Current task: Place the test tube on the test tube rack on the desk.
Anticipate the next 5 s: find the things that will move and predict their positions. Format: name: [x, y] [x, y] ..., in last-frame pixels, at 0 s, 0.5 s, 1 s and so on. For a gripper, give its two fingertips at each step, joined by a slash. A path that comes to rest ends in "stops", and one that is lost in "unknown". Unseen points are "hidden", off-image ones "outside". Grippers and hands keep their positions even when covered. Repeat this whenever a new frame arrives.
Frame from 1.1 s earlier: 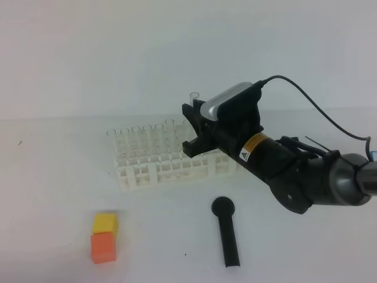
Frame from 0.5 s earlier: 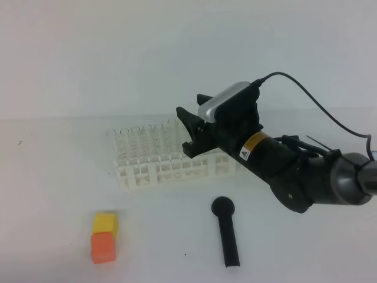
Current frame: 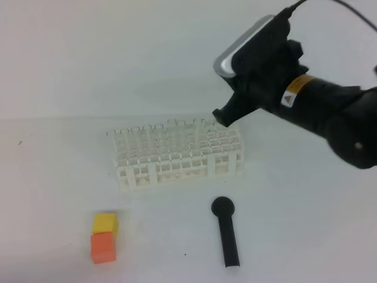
black robot gripper: [220, 70]/[242, 58] [294, 94]/[325, 80] [327, 114]/[366, 106] [361, 78]/[376, 68] outside outside outside outside outside outside outside

